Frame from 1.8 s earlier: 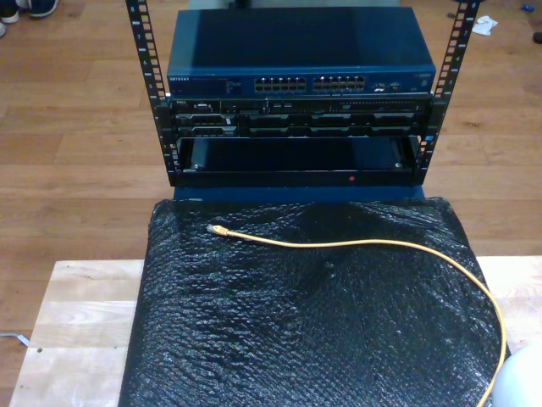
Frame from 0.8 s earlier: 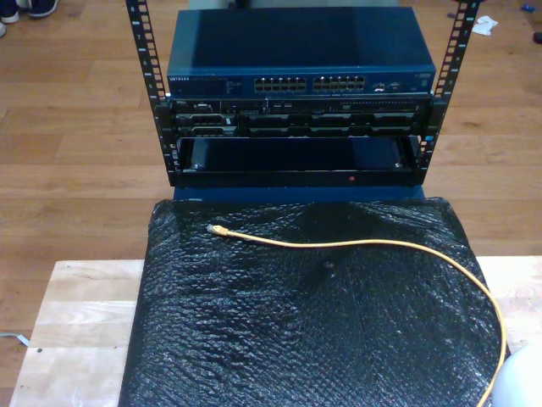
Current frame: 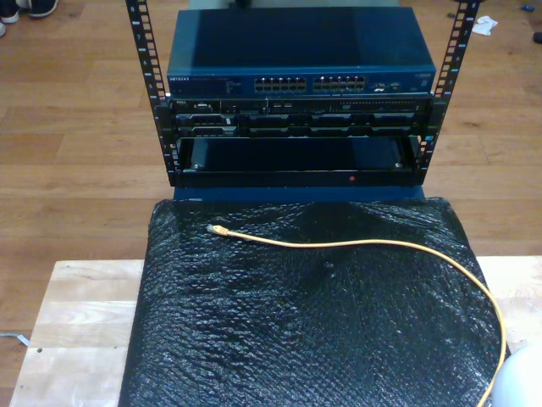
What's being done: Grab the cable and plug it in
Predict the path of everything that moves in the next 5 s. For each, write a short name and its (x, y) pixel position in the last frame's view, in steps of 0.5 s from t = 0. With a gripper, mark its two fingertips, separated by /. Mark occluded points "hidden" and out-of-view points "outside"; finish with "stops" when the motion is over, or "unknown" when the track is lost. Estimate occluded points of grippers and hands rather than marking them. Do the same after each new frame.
robot's left gripper: outside outside outside outside outside outside outside outside (48, 391)/outside (65, 376)/outside (66, 378)/outside
robot's right gripper: outside outside outside outside outside outside outside outside outside (509, 212)/(519, 166) (410, 211)/(420, 166)

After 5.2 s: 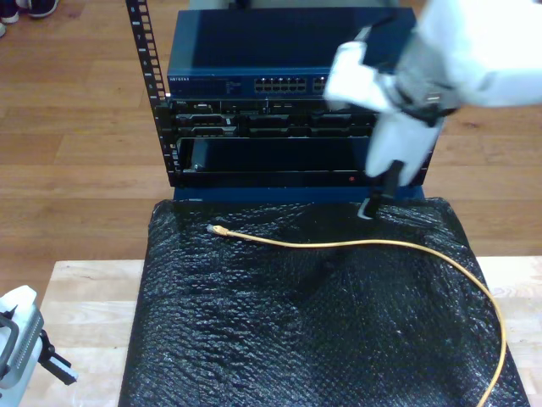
robot's right gripper: (375, 211)/(383, 166) (297, 211)/(307, 167) (245, 231)/(257, 191) (229, 241)/(245, 203) (224, 247)/(239, 215) (228, 242)/(239, 217) (231, 236)/(237, 220) (232, 233)/(236, 223) (232, 232)/(235, 225) (233, 222)/(234, 216) (259, 208)/(260, 202)

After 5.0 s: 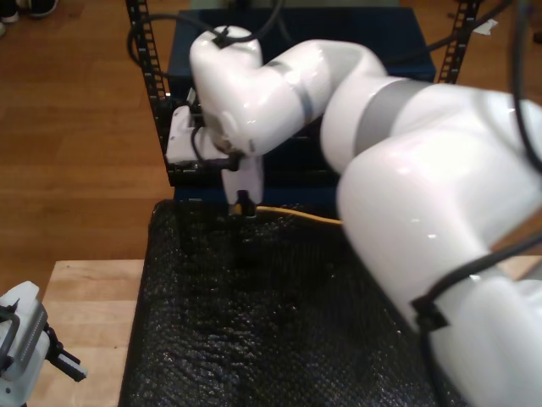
yellow ethernet cable: (415, 237) (442, 251) (447, 263) (451, 272) (451, 276) (451, 276) (447, 277) (443, 278) (441, 278) stops
robot's left gripper: (76, 375)/outside (100, 350)/outside (127, 317)/(110, 376) (199, 279)/(182, 335) (259, 226)/(249, 279) (259, 191)/(259, 237) (274, 181)/(274, 225) (275, 185)/(276, 225) (275, 188)/(276, 226) (278, 196)/(278, 222) (284, 208)/(284, 222)
robot's right gripper: (259, 208)/(260, 202) (312, 210)/(312, 204) (345, 226)/(344, 219) (359, 230)/(358, 223) (354, 222)/(353, 215) (347, 220)/(346, 212) (336, 219)/(335, 211) (331, 222)/(330, 215) (321, 219)/(320, 212) (318, 222)/(317, 214) (315, 222)/(314, 214)

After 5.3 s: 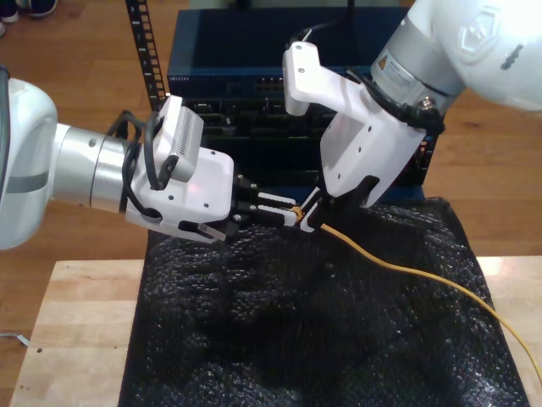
yellow ethernet cable: (438, 278) (439, 278) (439, 281) (437, 288) (428, 289) (416, 280) (406, 275) (395, 268) (382, 268) (368, 270) (361, 270)
robot's left gripper: (285, 211)/(285, 218) (286, 219)/(286, 225) (286, 220)/(286, 226) (289, 230)/(289, 235) (260, 214)/(258, 218) (251, 205)/(248, 207) (236, 196)/(232, 197) (227, 179)/(222, 180) (219, 179)/(213, 180) (213, 181)/(206, 180) (210, 181)/(203, 180)
robot's right gripper: (314, 222)/(314, 214) (316, 227)/(315, 208) (325, 234)/(319, 182) (327, 219)/(322, 165) (331, 183)/(322, 116) (330, 173)/(319, 91) (272, 207)/(253, 119) (272, 199)/(257, 111) (253, 201)/(239, 119) (251, 197)/(240, 134) (247, 193)/(240, 149)

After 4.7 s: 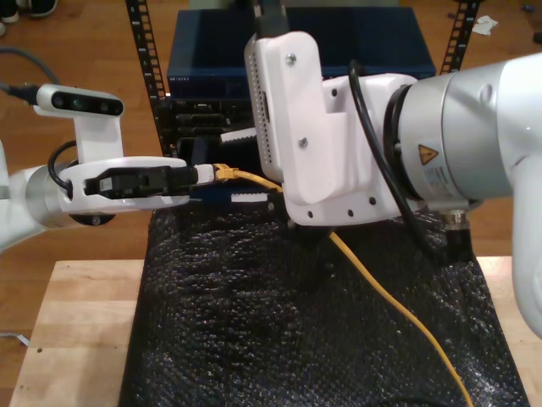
yellow ethernet cable: (362, 270) (360, 271) (356, 274) (349, 274) (346, 276) (351, 266) (354, 266) (356, 267) (360, 267) (366, 260) (373, 248)
robot's left gripper: (213, 181)/(205, 181) (210, 181)/(202, 180) (207, 181)/(199, 181) (205, 182)/(197, 182) (206, 183)/(198, 182) (205, 183)/(198, 182) (204, 182)/(196, 182) (204, 182)/(196, 182) (204, 183)/(196, 182) (206, 183)/(180, 182) (214, 184)/(165, 181)
robot's right gripper: (249, 192)/(240, 139) (247, 192)/(240, 149) (243, 194)/(235, 151) (239, 193)/(232, 149) (234, 191)/(228, 153) (233, 185)/(229, 152) (231, 185)/(228, 156) (229, 186)/(226, 164) (226, 183)/(224, 171) (226, 182)/(224, 171) (227, 175)/(226, 164)

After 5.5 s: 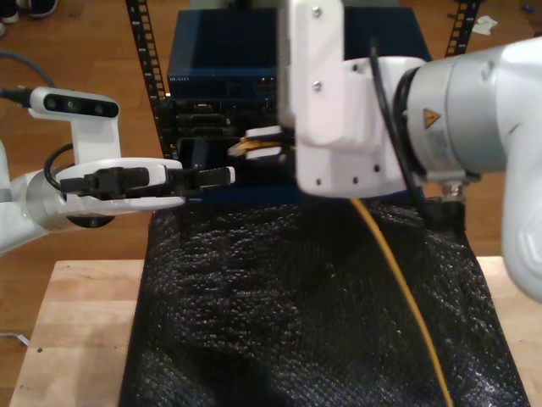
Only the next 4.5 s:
yellow ethernet cable: (379, 236) (468, 236) (503, 228) (500, 240) (499, 251) (501, 250) (503, 249) (502, 252) (501, 255) (500, 258)
robot's left gripper: (220, 183)/(159, 181) (235, 175)/(200, 175) (212, 207)/(201, 219) (173, 217)/(161, 247) (93, 249)/(72, 293) (1, 343)/outside outside outside outside outside
robot's right gripper: (265, 150)/(265, 139) (367, 150)/(369, 142) (425, 187)/(427, 180) (428, 220)/(429, 215) (430, 230)/(431, 225) (434, 225)/(436, 219) (438, 230)/(440, 225) (437, 237)/(439, 232) (440, 241)/(442, 236) (440, 247)/(441, 242)

